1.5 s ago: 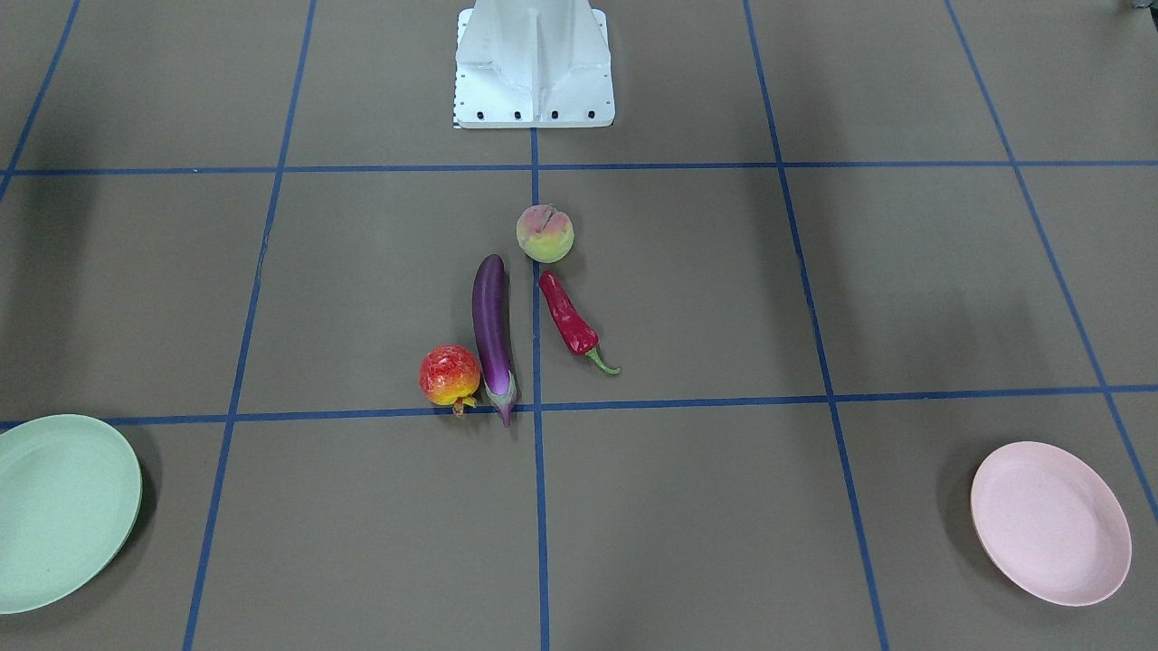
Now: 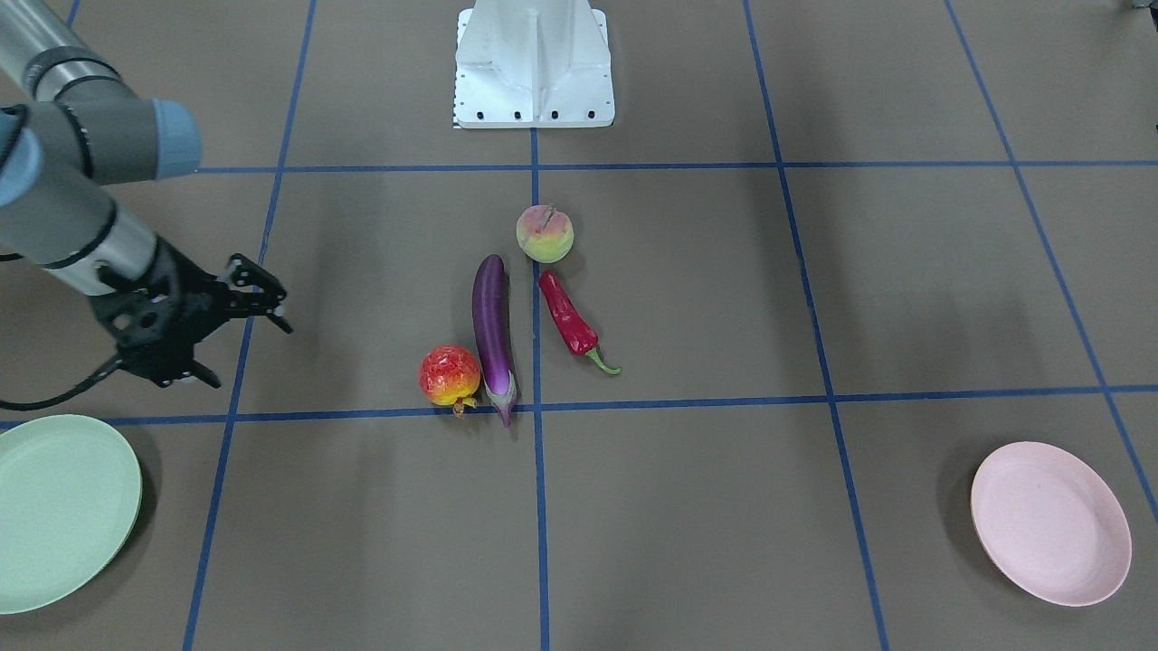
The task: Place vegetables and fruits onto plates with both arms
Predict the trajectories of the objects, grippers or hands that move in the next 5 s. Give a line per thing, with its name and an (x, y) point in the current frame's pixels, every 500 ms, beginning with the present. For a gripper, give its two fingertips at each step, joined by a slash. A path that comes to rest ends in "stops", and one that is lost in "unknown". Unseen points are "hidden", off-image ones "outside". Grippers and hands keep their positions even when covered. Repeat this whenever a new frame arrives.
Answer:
red pomegranate: (451, 378) (451, 378) (451, 378) (451, 378) (450, 379) (449, 382) (394, 400) (231, 449) (120, 482) (109, 484) (99, 486)
robot's right gripper: (293, 327)/(231, 375) (443, 320)/(382, 358) (478, 326)/(417, 359) (488, 340)/(428, 371) (479, 349)/(421, 380) (473, 356)/(424, 381) (457, 373)/(406, 397) (309, 415)/(250, 448) (115, 455)/(55, 492) (76, 453)/(16, 489) (146, 437)/(72, 474)

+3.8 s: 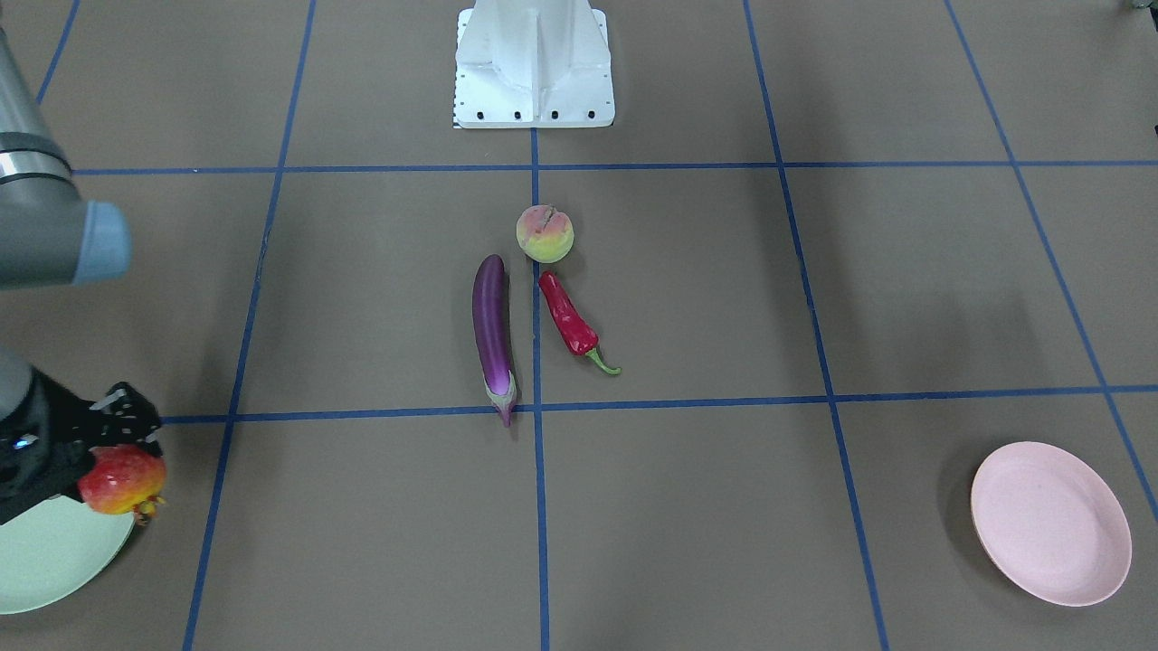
red pomegranate: (123, 481) (113, 483) (103, 485) stops
green-pink peach: (545, 233) (545, 233) (545, 233) (545, 233) (545, 233) (545, 233) (545, 233) (545, 233) (541, 242) (537, 251) (534, 260)
robot's right gripper: (166, 444)/(106, 482) (77, 455)/(19, 490) (104, 448)/(29, 488) (295, 380)/(224, 408) (485, 266)/(415, 283) (561, 219)/(496, 228) (591, 215)/(530, 222) (584, 224)/(525, 229) (579, 229)/(521, 234) (578, 230)/(525, 235) (562, 257)/(502, 267)

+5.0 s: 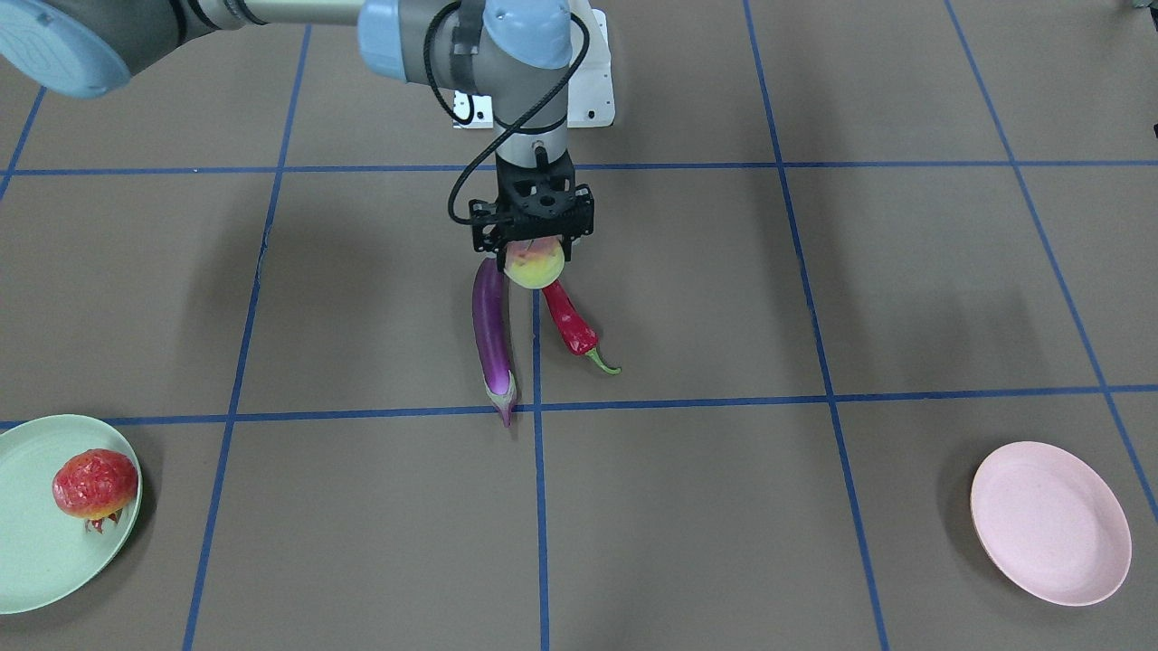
green-pink peach: (534, 260) (362, 347) (190, 434) (18, 521) (10, 486) (10, 471) stops
robot's left gripper: outside/(1152, 138) outside/(1151, 138) outside/(1149, 138) outside/(1146, 137) outside/(1145, 136) outside/(1147, 137) outside outside outside/(1105, 215) (1022, 279)/(964, 282) (782, 306)/(723, 310)
robot's right gripper: (562, 257)/(502, 267) (400, 357)/(328, 380) (159, 470)/(83, 507) (71, 489)/(3, 523) (53, 473)/outside (44, 478)/outside outside outside outside stops

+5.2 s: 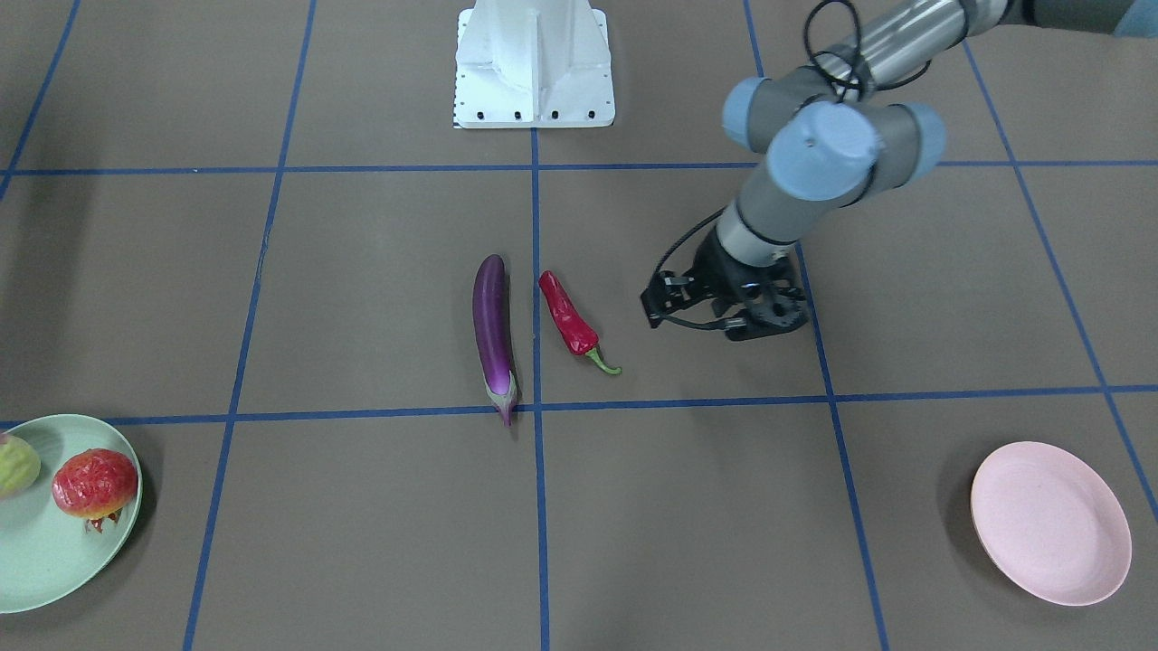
red chili pepper: (572, 320) (572, 320) (575, 321) (584, 325) (727, 411) (849, 461) (961, 492) (1028, 512) stops
robot's left gripper: (711, 314)/(652, 322) (602, 314)/(544, 335) (588, 316)/(543, 334) (591, 328)/(569, 335) (698, 398)/(671, 402) (928, 488)/(898, 483) (1059, 521)/(1029, 512) (1080, 522)/(1012, 508) (896, 470)/(827, 468) (632, 381)/(567, 388) (522, 310)/(458, 319)

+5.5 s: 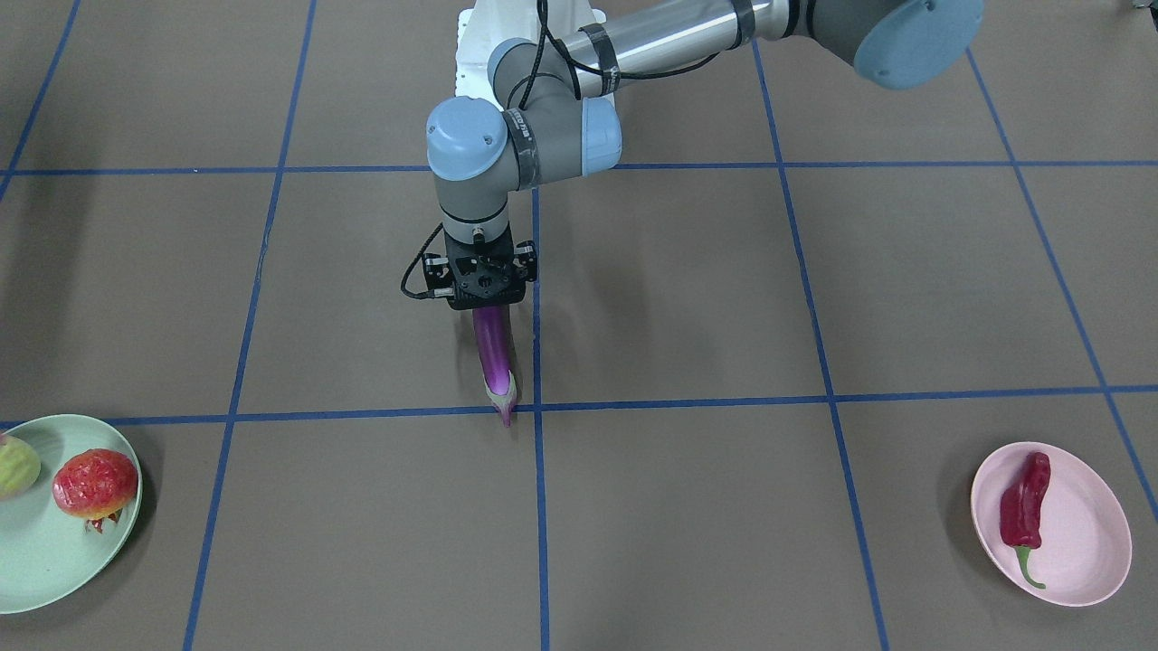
purple eggplant: (492, 335) (513, 363) (534, 392) (631, 432) (878, 497) (1125, 562) (1085, 556) (1058, 550) stops
robot's left gripper: (507, 294)/(450, 300) (505, 295)/(456, 301) (498, 309)/(470, 312) (610, 380)/(579, 380) (896, 471)/(866, 463) (1135, 505)/(1101, 492) (1103, 508)/(1070, 497) (1093, 510)/(1026, 489) (1128, 474)/(1051, 450) outside/(1108, 316) outside/(1154, 200)

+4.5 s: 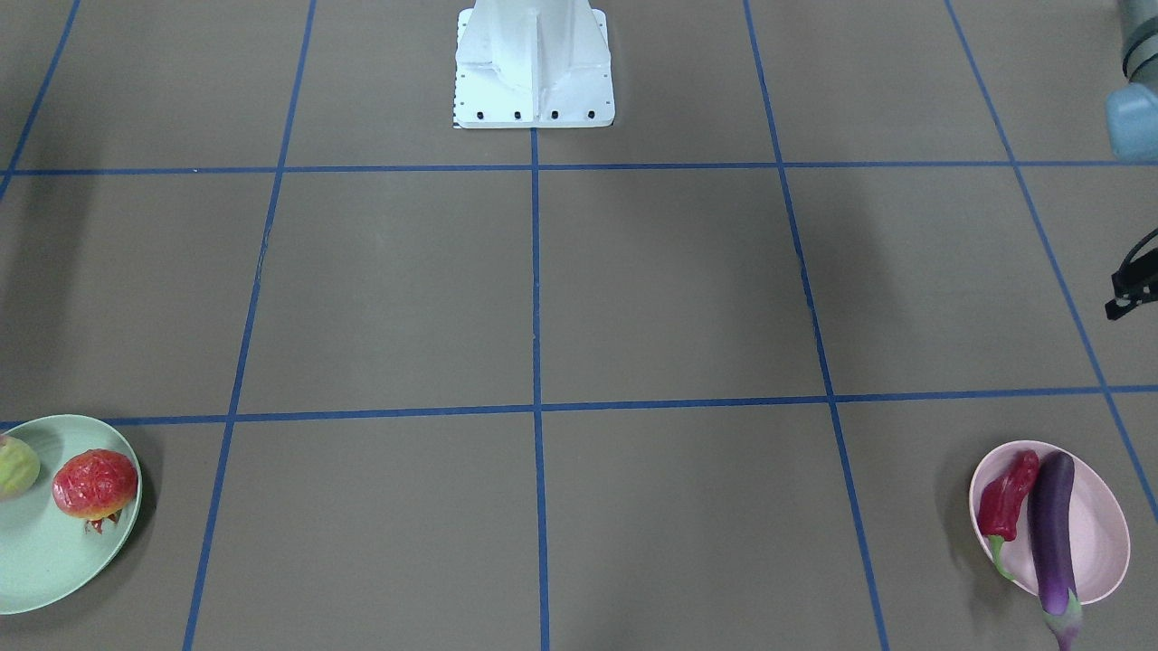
robot's left gripper: outside/(1108, 316) outside/(1154, 200) outside stops

